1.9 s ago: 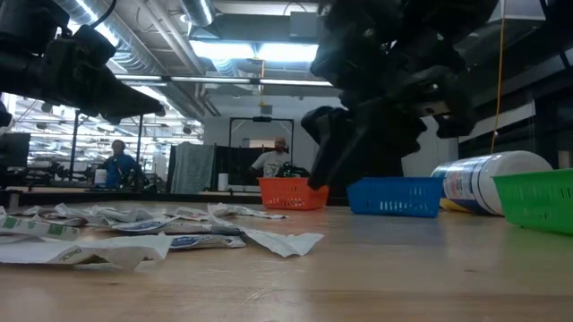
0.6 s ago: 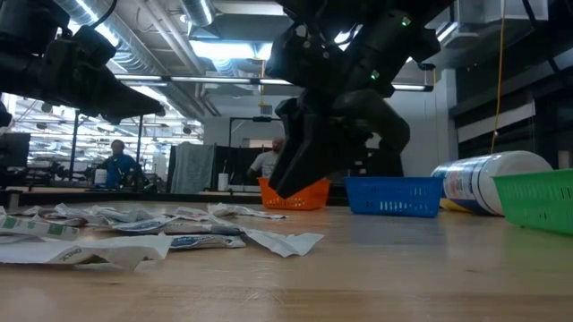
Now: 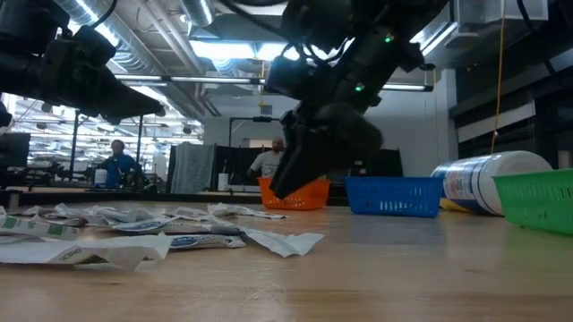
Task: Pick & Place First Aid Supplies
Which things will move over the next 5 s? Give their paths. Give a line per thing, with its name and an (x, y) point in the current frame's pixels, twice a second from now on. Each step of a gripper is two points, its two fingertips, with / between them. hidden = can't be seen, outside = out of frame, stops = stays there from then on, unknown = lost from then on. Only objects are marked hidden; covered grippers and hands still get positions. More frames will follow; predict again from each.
thin white bandage packet: (265, 215) (265, 215) (267, 216) (293, 216) (342, 195) hidden hidden hidden hidden hidden hidden
robot's right gripper: (269, 194)/(266, 187) (256, 223)/(259, 215) (264, 231)/(266, 227) (277, 227)/(278, 226) (316, 198)/(316, 198) (430, 169)/(428, 170) outside outside outside outside outside

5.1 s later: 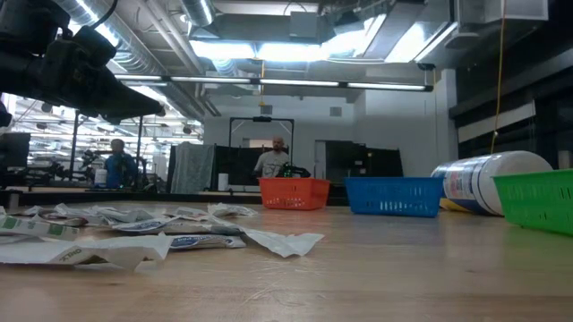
crinkled white paper packet: (282, 241) (282, 241) (282, 241) (282, 241) (282, 241) (281, 232) (287, 216) (301, 214) (302, 216) (302, 219) (307, 220)
robot's right gripper: outside outside (524, 152)/(486, 159) (295, 146)/(287, 145) (246, 184)/(244, 181) (274, 232)/(268, 228) (307, 234)/(305, 224) (300, 192)/(301, 184) (301, 226)/(302, 218) (306, 234)/(307, 229) (310, 234)/(310, 234)

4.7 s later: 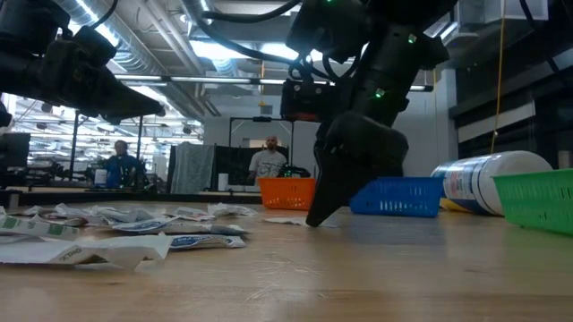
crinkled white paper packet: (303, 220) (310, 220) (317, 220) (310, 215) (300, 208) (289, 201) (310, 138) (347, 119) (377, 139) (378, 166) hidden
robot's right gripper: (308, 236)/(308, 235) (319, 223)/(319, 223) (331, 206)/(331, 205) (338, 235)/(336, 228) (338, 235)/(338, 234) (314, 212)/(314, 212) (317, 160)/(317, 159) (373, 112)/(373, 112) (394, 160)/(394, 160) (399, 172)/(402, 171) (377, 161)/(382, 160)

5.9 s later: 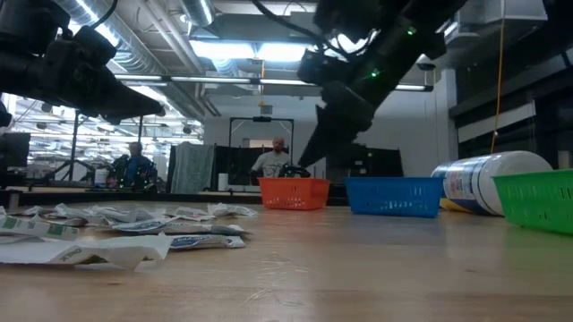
small white packet: (221, 210) (221, 210) (221, 210) (221, 210) (217, 208) (217, 204) (257, 180) (309, 152) (355, 142) (380, 156) (382, 161)
robot's right gripper: (296, 166)/(299, 164) (246, 185)/(247, 180) (208, 165)/(209, 165) (215, 186)/(218, 182) (213, 218)/(217, 213) (229, 228)/(229, 228) (274, 180)/(274, 180) (322, 149)/(322, 148) (374, 134)/(374, 134) (390, 156)/(390, 156) (394, 159)/(394, 159)

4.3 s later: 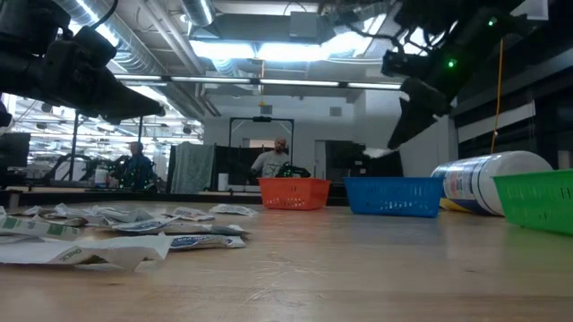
robot's right gripper: (390, 150)/(390, 150) (393, 158)/(393, 158) (394, 159)/(394, 159) (389, 159)/(394, 158) (358, 140)/(358, 141) (331, 156)/(316, 152) (277, 174)/(259, 152) (191, 172)/(181, 148) (171, 221)/(159, 194) (169, 223)/(158, 199) (161, 214)/(152, 196)

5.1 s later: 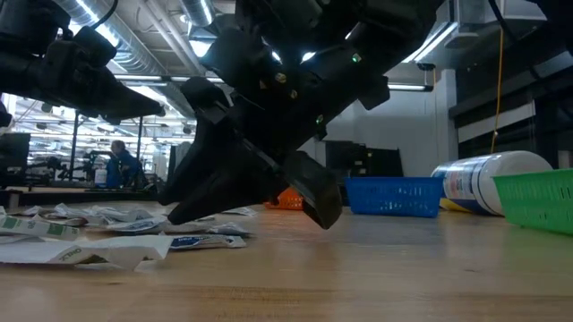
square white and blue packet: (140, 224) (128, 219) (124, 217) (142, 217) (188, 193) (254, 144) (353, 123) (439, 123) (507, 127) hidden hidden
robot's right gripper: (160, 214)/(151, 196) (146, 226)/(139, 209) (144, 224)/(144, 223) (152, 208)/(152, 208) (200, 171)/(200, 171) (266, 117)/(266, 117) (372, 104)/(372, 104) (455, 104)/(455, 104) (551, 110)/(551, 110) outside outside

